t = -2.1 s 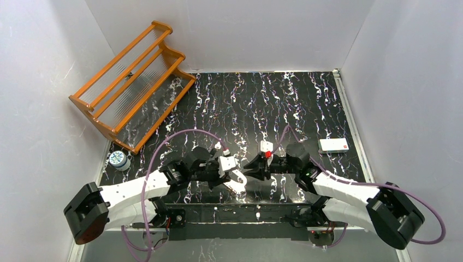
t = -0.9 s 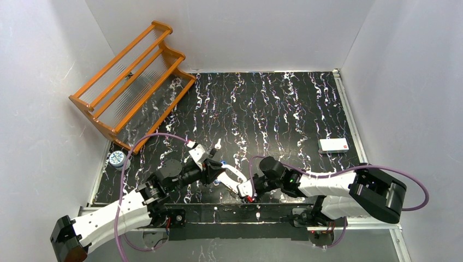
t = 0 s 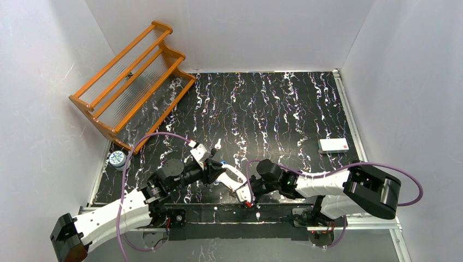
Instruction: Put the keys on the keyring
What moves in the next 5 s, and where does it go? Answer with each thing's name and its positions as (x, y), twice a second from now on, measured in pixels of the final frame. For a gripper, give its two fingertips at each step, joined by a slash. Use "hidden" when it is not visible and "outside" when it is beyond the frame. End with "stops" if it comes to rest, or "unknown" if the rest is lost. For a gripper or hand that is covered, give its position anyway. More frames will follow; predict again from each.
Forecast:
yellow-tagged key: hidden hidden hidden hidden hidden hidden hidden (218, 171) (221, 176) (222, 181) hidden
robot's left gripper: (223, 164)/(226, 168) (224, 164)/(227, 168) (224, 164)/(227, 168) (224, 165)/(227, 168) (224, 165)/(227, 168) (223, 162)/(226, 167) (224, 164)/(227, 168) (225, 167)/(227, 172) (224, 165)/(226, 173) (227, 169)/(229, 175) (227, 172)/(229, 178)
robot's right gripper: (237, 195)/(236, 191) (236, 193)/(234, 189) (236, 194)/(235, 191) (234, 195)/(233, 192) (231, 190)/(231, 190) (229, 184)/(229, 184) (232, 180)/(232, 180) (232, 171)/(232, 171) (230, 170)/(230, 170) (230, 172)/(230, 172) (235, 183)/(235, 183)

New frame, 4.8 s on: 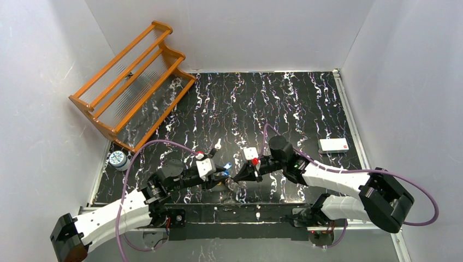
yellow-tagged key: (221, 183) hidden hidden hidden hidden hidden hidden hidden hidden (218, 174) (217, 174)
robot's left gripper: (227, 170)/(229, 176) (229, 176)/(230, 182) (232, 179)/(233, 184) (233, 184)/(234, 185) (231, 182)/(231, 183) (230, 182)/(230, 183) (230, 182)/(231, 183) (230, 182)/(230, 183) (230, 181)/(230, 182) (224, 180)/(224, 181) (224, 178)/(225, 179)
robot's right gripper: (233, 179)/(233, 179) (235, 184)/(235, 184) (235, 183)/(235, 183) (235, 183)/(235, 183) (238, 178)/(238, 161) (237, 178)/(236, 166) (237, 182)/(236, 175) (234, 183)/(233, 177) (230, 183)/(230, 179) (235, 175)/(235, 166) (234, 179)/(234, 171)

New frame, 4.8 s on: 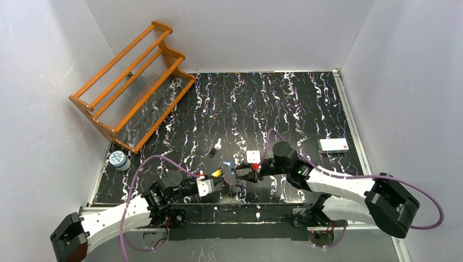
metal keyring plate: (230, 179) (229, 179) (227, 179) (227, 179) (227, 178) (227, 181) (228, 185) (229, 189) stops
blue-tagged key: (228, 164) (227, 164) (226, 164) (225, 164) (225, 165) (225, 166) (225, 167) (226, 169) (224, 172) stops
yellow-tagged key: (217, 174) (218, 173) (218, 173) (218, 173) (218, 174) (218, 176) (219, 179) (220, 182) (220, 183) stops
robot's left gripper: (224, 178)/(224, 179) (225, 179)/(225, 181) (225, 180)/(226, 181) (224, 178)/(225, 180) (213, 158)/(221, 172) (210, 160)/(219, 172) (212, 161)/(220, 174) (213, 162)/(221, 174) (214, 163)/(221, 175) (215, 164)/(222, 176) (214, 167)/(221, 174)
robot's right gripper: (235, 177)/(235, 169) (228, 178)/(227, 171) (227, 181)/(226, 174) (225, 178)/(225, 178) (226, 178)/(226, 178) (231, 183)/(231, 183) (232, 185)/(232, 185) (234, 193)/(234, 193) (233, 193)/(233, 193) (232, 192)/(232, 192) (229, 183)/(229, 183)

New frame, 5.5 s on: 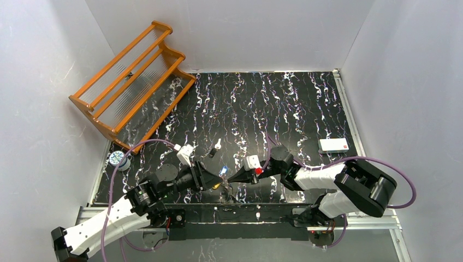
metal keyring plate: (226, 189) (227, 189) (227, 189) (232, 190) (237, 191) (237, 190) (238, 189) (238, 187) (238, 187) (236, 188) (234, 189)
blue-tagged key: (224, 171) (224, 170) (225, 170) (233, 167) (237, 165) (238, 179) (239, 187) (240, 186) (240, 186) (242, 182) (244, 177)
yellow-tagged key: (216, 186) (218, 182) (219, 178) (228, 173) (233, 169) hidden hidden hidden hidden hidden (228, 172)

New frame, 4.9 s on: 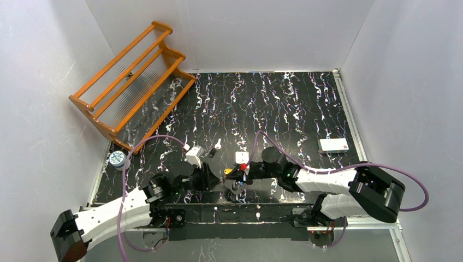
metal keyring plate: (234, 190) (234, 189) (233, 188) (231, 187) (229, 185) (227, 181) (224, 176) (220, 169) (216, 165) (214, 163) (219, 170)
blue-tagged key: (244, 177) (244, 177) (244, 177) (240, 170) (235, 164) (233, 162) (232, 160) (225, 159) (221, 160) (219, 160) (226, 163)
robot's left gripper: (214, 178)/(220, 179) (216, 173)/(222, 175) (221, 176)/(222, 177) (220, 176)/(221, 177) (222, 178)/(223, 179) (222, 178)/(223, 178) (223, 176)/(224, 176) (223, 171)/(224, 172) (221, 169)/(221, 170) stops
robot's right gripper: (225, 177)/(225, 177) (225, 177)/(225, 177) (226, 177)/(226, 177) (225, 176)/(225, 176) (225, 176)/(225, 176) (224, 175)/(224, 175) (224, 170)/(224, 170) (224, 164)/(224, 164) (222, 161)/(222, 161) (222, 161)/(222, 161) (223, 156)/(223, 156)

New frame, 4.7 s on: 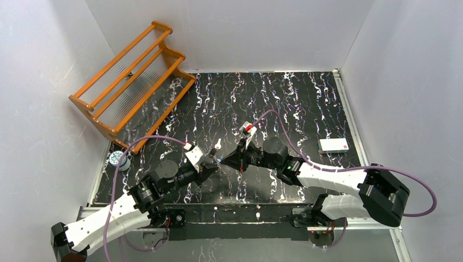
metal keyring plate: (213, 163) (223, 175) (221, 200) (220, 212) (220, 212) (220, 212) (220, 212) (220, 212) (221, 213) (217, 194) (213, 173)
blue-tagged key: (218, 160) (232, 165) (227, 180) (229, 191) (236, 195) (236, 195) (235, 194) (235, 194) (235, 194) (234, 187) (233, 178)
yellow-tagged key: hidden hidden (227, 180) (230, 182) (231, 183) (231, 185) (231, 185) (231, 185) hidden hidden (238, 172)
robot's left gripper: (218, 166)/(219, 167) (219, 169)/(220, 170) (216, 171)/(217, 173) (212, 170)/(218, 174) (198, 167)/(212, 168) (171, 159)/(187, 154) (163, 161)/(180, 154) (163, 161)/(179, 155) (163, 161)/(179, 155) (166, 164)/(182, 157) (177, 167)/(192, 163)
robot's right gripper: (222, 159)/(222, 159) (223, 155)/(223, 155) (228, 148)/(228, 148) (228, 161)/(233, 157) (228, 177)/(231, 174) (212, 196)/(212, 196) (212, 190)/(212, 190) (215, 199)/(215, 199) (217, 204)/(217, 204) (220, 185)/(220, 185) (220, 165)/(220, 165)

